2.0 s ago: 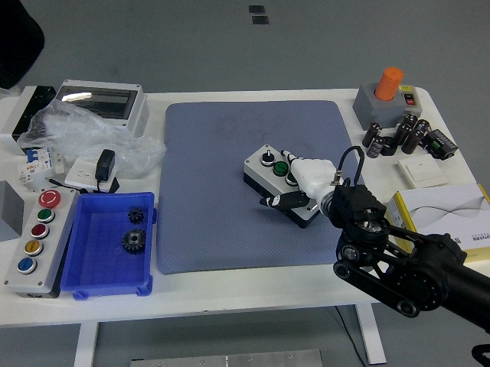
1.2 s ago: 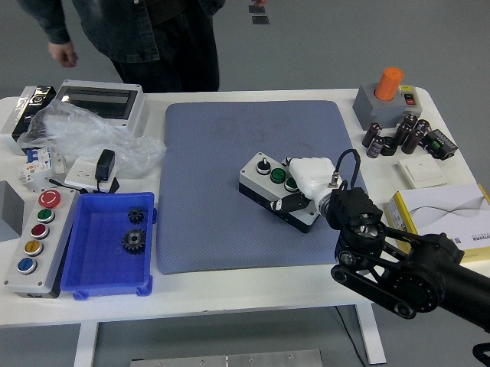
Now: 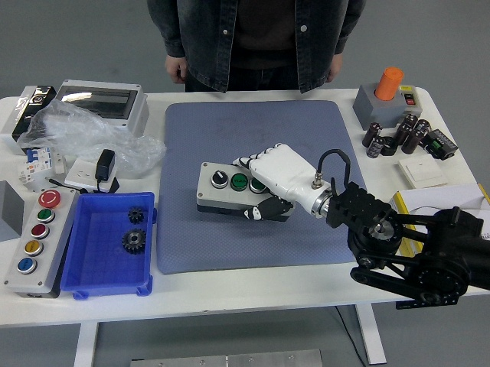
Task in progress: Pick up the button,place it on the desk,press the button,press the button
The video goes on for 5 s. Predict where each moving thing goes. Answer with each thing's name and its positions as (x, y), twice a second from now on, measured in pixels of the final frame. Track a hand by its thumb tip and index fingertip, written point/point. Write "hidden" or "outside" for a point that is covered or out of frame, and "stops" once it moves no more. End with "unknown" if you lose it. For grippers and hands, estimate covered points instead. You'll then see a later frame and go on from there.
grey four-button control box: (245, 191) (248, 193) (256, 193) stops
white five-fingered robot hand: (246, 214)/(233, 163) (249, 215)/(233, 168) (255, 213)/(242, 167) (253, 213)/(240, 167) (255, 215)/(240, 171) (260, 212)/(242, 169) (259, 211)/(240, 167) (255, 210)/(245, 166) (251, 207)/(253, 164) (255, 206)/(262, 164) (255, 208)/(263, 166)

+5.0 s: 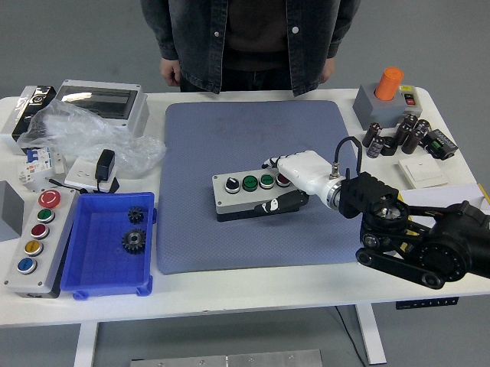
white five-fingered robot hand: (255, 208)/(263, 166) (256, 211)/(264, 168) (256, 211)/(265, 170) (262, 190)/(273, 139) (287, 177)/(301, 117) (307, 189)/(304, 147) (307, 197)/(290, 169) (305, 201)/(287, 176) (303, 207)/(286, 180) stops
human hand on the right: (321, 76)/(321, 83) (320, 76)/(320, 83) (320, 76)/(320, 82) (320, 76)/(320, 82) (320, 76)/(320, 82) (321, 76)/(321, 82) (321, 76)/(321, 83) (310, 82)/(313, 87) (262, 61)/(267, 67) (198, 48)/(204, 55) (108, 37)/(117, 45)

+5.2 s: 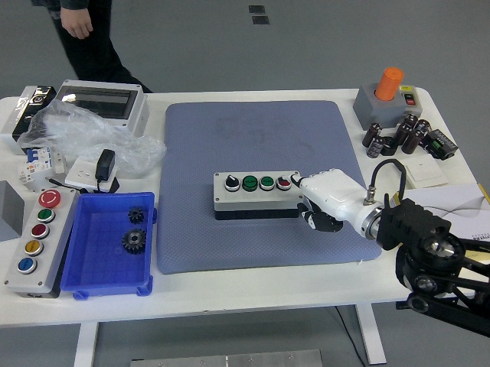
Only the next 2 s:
white five-fingered robot hand: (299, 206)/(282, 178) (306, 144)/(299, 102) (289, 147)/(306, 77) (302, 123)/(330, 55) (323, 115)/(355, 54)

